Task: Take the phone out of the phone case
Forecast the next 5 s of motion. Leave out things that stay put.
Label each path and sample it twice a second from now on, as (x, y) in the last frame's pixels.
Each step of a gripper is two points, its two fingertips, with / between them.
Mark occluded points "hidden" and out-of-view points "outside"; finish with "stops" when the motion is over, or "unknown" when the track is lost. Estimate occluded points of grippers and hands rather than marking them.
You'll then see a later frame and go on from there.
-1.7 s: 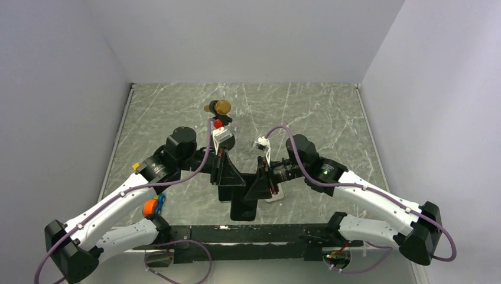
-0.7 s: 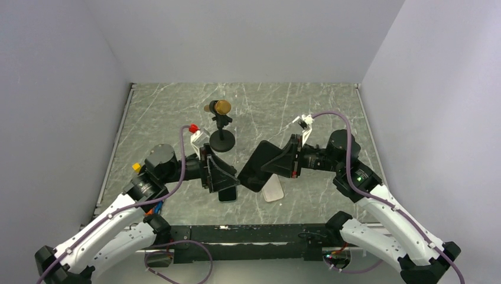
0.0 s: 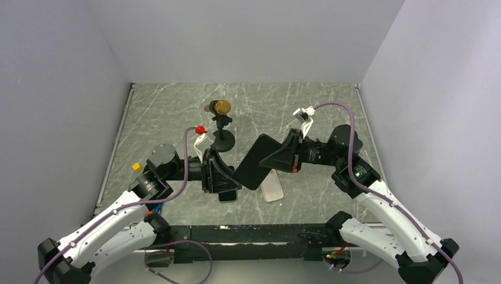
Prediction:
black smartphone: (258, 162) (258, 164) (258, 167) (258, 165) (257, 158) (256, 154) (250, 178) (250, 191) (256, 171) (260, 153) (260, 157)
black phone case: (258, 162) (258, 164) (258, 167) (258, 165) (257, 158) (256, 154) (250, 178) (250, 191) (256, 171) (260, 153) (260, 157)
robot's left gripper: (242, 180)/(242, 186) (243, 186)/(243, 189) (244, 186)/(242, 191) (245, 186)/(243, 191) (244, 168)/(246, 176) (251, 161)/(251, 161) (239, 181)/(239, 183) (237, 192)/(237, 194) (226, 157)/(236, 172) (254, 170)/(257, 179) (258, 179)/(258, 180)
robot's right gripper: (260, 161)/(260, 160) (261, 164)/(260, 163) (260, 166)/(260, 164) (260, 167)/(260, 165) (258, 156)/(258, 156) (258, 149)/(258, 148) (256, 180)/(265, 165) (250, 198)/(251, 195) (255, 170)/(256, 169) (258, 150)/(258, 150) (252, 162)/(257, 157)

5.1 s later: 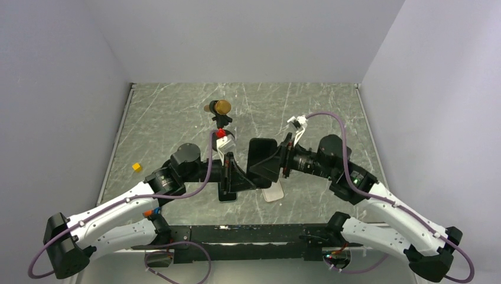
black smartphone: (261, 163) (257, 180) (256, 184) (255, 176) (255, 169) (256, 171) (256, 173) (256, 177) (259, 176) (263, 171) (262, 163)
black phone case: (261, 163) (257, 180) (256, 184) (255, 176) (255, 169) (256, 171) (256, 173) (256, 177) (259, 176) (263, 171) (262, 163)
robot's left gripper: (255, 184)/(256, 185) (245, 202)/(245, 203) (244, 201)/(244, 203) (237, 184)/(238, 197) (238, 183)/(237, 192) (239, 183)/(237, 193) (239, 185)/(239, 186) (237, 192)/(237, 193) (239, 197)/(238, 198) (247, 190)/(246, 190) (252, 177)/(253, 183)
robot's right gripper: (250, 168)/(258, 159) (259, 187)/(261, 177) (255, 180)/(255, 178) (258, 161)/(258, 160) (256, 163)/(256, 162) (258, 165)/(258, 163) (258, 166)/(258, 164) (259, 172)/(258, 170) (260, 174)/(257, 172) (258, 164)/(256, 162) (247, 153)/(247, 151)

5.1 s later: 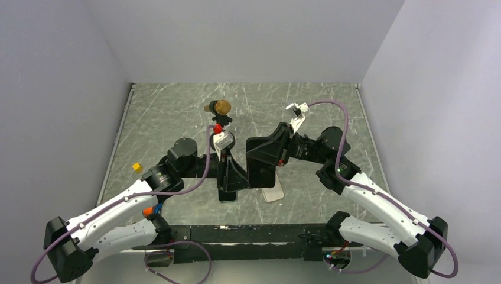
black smartphone: (261, 162) (262, 159) (259, 152) (260, 153) (269, 160) (270, 162) (271, 161) (270, 160) (268, 155) (266, 148) (258, 142)
black phone case: (261, 162) (262, 159) (259, 152) (260, 153) (269, 160) (270, 162) (271, 161) (270, 160) (268, 155) (266, 148) (258, 142)
robot's left gripper: (251, 176)/(254, 184) (256, 176)/(256, 177) (248, 165)/(248, 165) (239, 162)/(247, 167) (244, 175)/(247, 186) (250, 177)/(251, 185) (255, 181)/(254, 186) (258, 181)/(257, 186) (264, 177)/(264, 178) (262, 167)/(262, 167) (256, 162)/(256, 162)
robot's right gripper: (246, 153)/(246, 152) (248, 148)/(249, 146) (247, 139)/(248, 138) (252, 139)/(253, 138) (266, 144)/(267, 143) (264, 147)/(265, 146) (260, 146)/(261, 145) (258, 145)/(259, 144) (258, 143)/(258, 142) (263, 163)/(270, 152) (267, 174)/(269, 169)

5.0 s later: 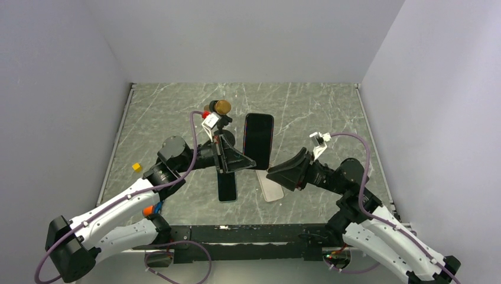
black smartphone: (258, 141) (257, 141) (256, 139) (254, 138) (253, 138) (258, 142) (266, 149) (258, 167) (207, 178) (205, 182) (209, 183)
black phone case: (258, 141) (257, 141) (256, 139) (254, 138) (253, 138) (258, 141) (270, 140) (292, 114) (302, 128) (295, 134) (292, 138)
robot's left gripper: (256, 162)/(256, 162) (255, 161)/(255, 162) (254, 161)/(254, 161) (254, 161)/(254, 161) (254, 160)/(253, 160) (255, 163)/(255, 164) (266, 172)/(266, 172) (253, 184)/(254, 185) (204, 194)/(205, 194) (207, 195)/(208, 194) (210, 197)/(211, 197)
robot's right gripper: (266, 174)/(268, 169) (263, 172)/(264, 168) (260, 168)/(260, 164) (260, 168)/(260, 164) (261, 162)/(261, 158) (260, 155)/(260, 152) (265, 151)/(265, 150) (288, 125)/(290, 125) (297, 137)/(299, 138) (292, 143)/(294, 143) (290, 146)/(293, 146)

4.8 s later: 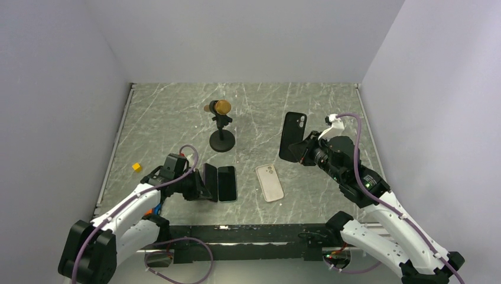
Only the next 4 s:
black phone case: (293, 137) (290, 142) (286, 174) (288, 179) (287, 179) (286, 179) (285, 179) (288, 181) (290, 182)
robot's left gripper: (210, 197)/(211, 197) (205, 201)/(211, 199) (196, 197)/(212, 191) (196, 179)/(213, 176) (198, 172)/(215, 173) (201, 171)/(217, 172) (202, 171)/(217, 171) (203, 171)/(218, 171) (193, 163)/(211, 163)
robot's right gripper: (291, 145)/(293, 146) (288, 152)/(291, 152) (287, 183)/(290, 183) (289, 187)/(292, 187) (289, 186)/(291, 186) (286, 186)/(288, 186) (285, 186)/(287, 186) (280, 186)/(299, 187) (289, 166)/(313, 169)

